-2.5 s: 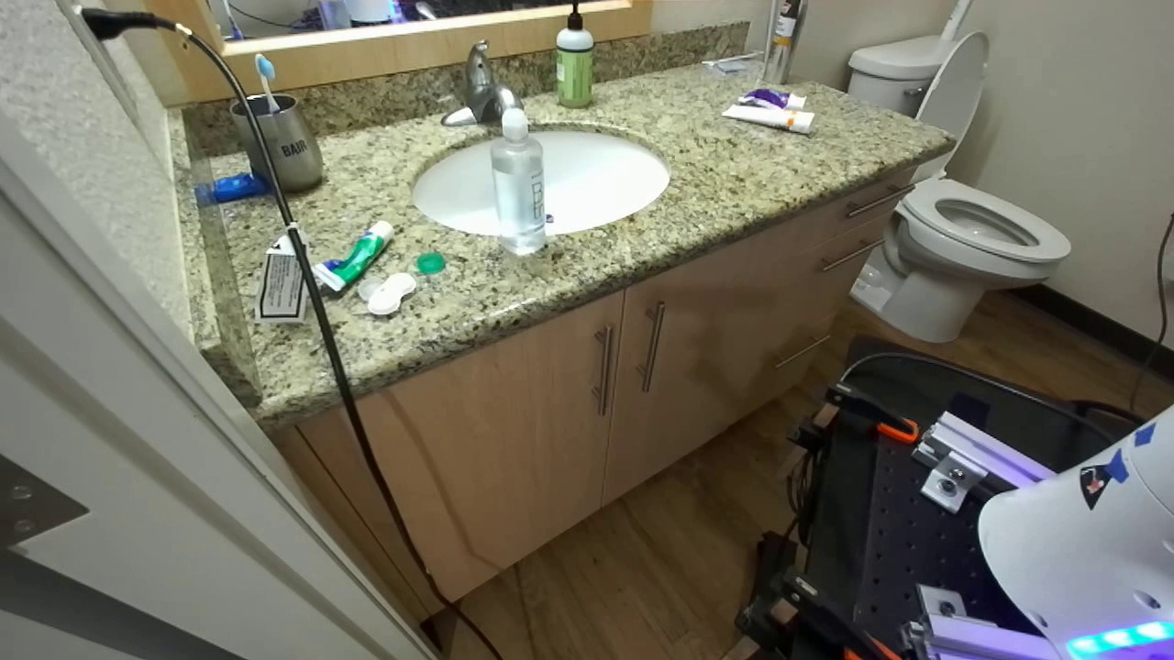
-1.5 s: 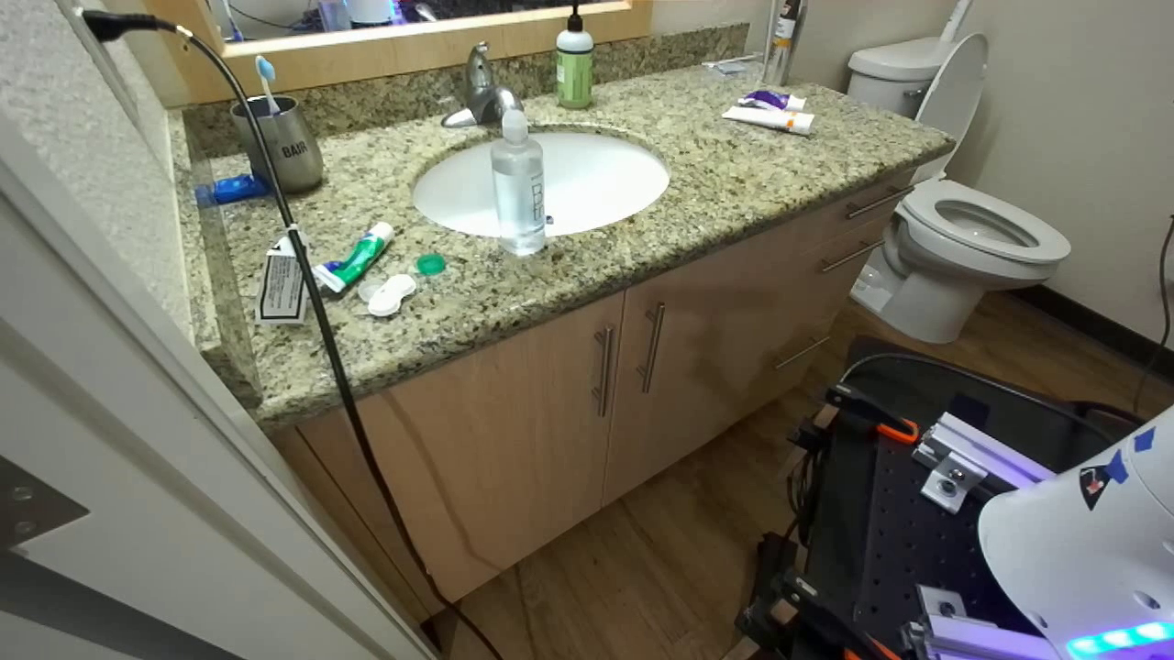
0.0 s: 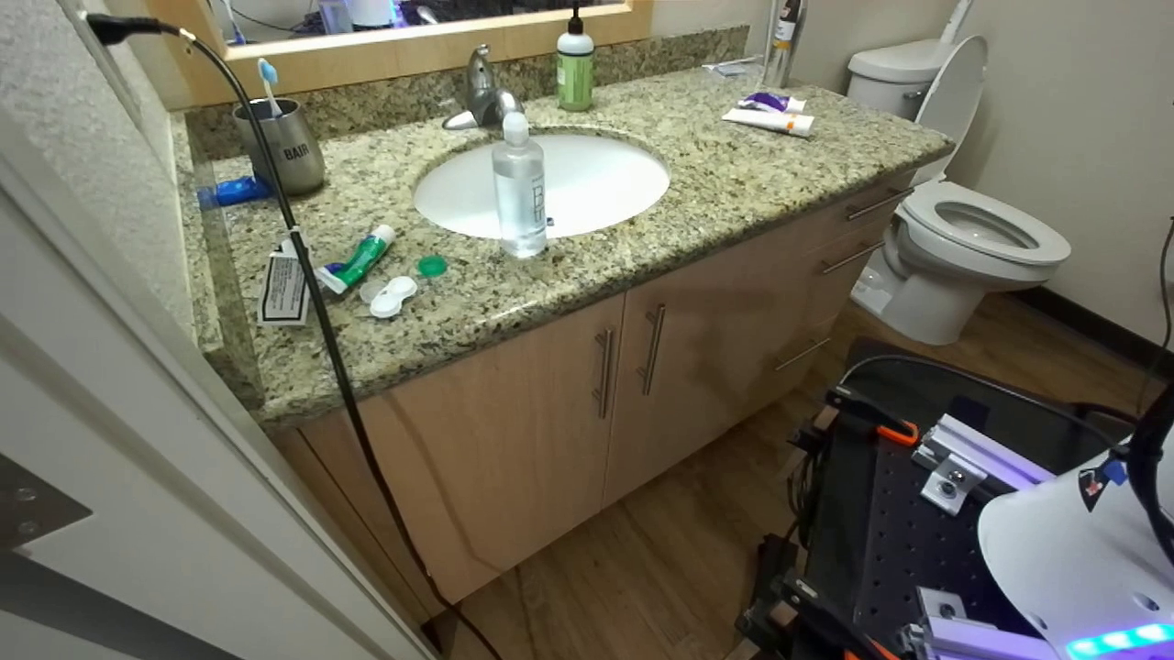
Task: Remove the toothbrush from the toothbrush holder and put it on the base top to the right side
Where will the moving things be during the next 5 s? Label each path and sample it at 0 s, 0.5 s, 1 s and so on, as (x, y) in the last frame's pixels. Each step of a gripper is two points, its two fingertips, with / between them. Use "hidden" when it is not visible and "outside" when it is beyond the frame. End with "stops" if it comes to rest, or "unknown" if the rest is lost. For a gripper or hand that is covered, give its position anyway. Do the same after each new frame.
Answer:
gripper: outside outside outside/(286, 10) (357, 18)/(295, 50) (340, 51)/(273, 79) (304, 58)/(233, 81) (309, 61)/(238, 84) (309, 76)/(232, 99) (290, 77)/(205, 97) outside outside

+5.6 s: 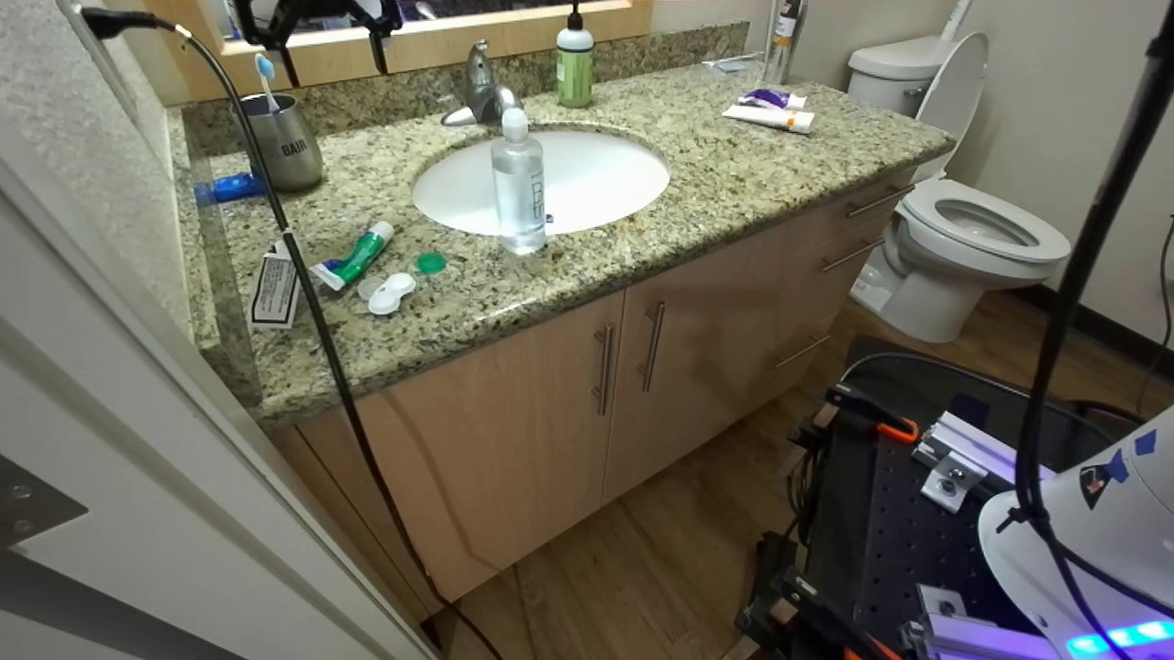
blue and white toothbrush: (277, 119) (277, 119) (277, 119) (277, 119) (277, 119) (277, 119) (277, 119) (277, 117) (242, 86) hidden hidden
gripper: (379, 72)/(300, 84) (347, 81)/(263, 88) (324, 81)/(240, 86) (309, 66)/(223, 66) (308, 64)/(222, 64) (304, 61)/(224, 61) (288, 73)/(253, 74) (277, 74)/(266, 74) (241, 35)/(228, 34) outside outside

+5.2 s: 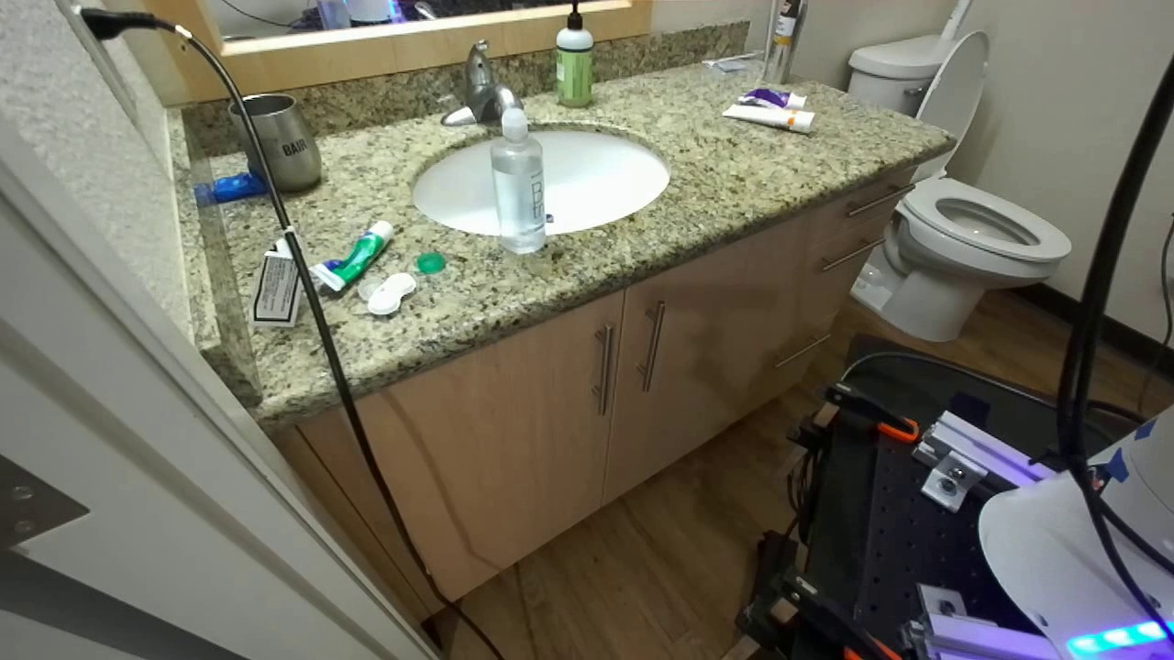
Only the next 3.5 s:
blue and white toothbrush: hidden hidden hidden (662, 49) (654, 60) (669, 66) (675, 88) (670, 112)
gripper: outside outside outside (664, 8)/(658, 6) (640, 31)/(634, 30) (664, 45)/(658, 45) (696, 71)/(676, 69) (677, 19)/(634, 7)

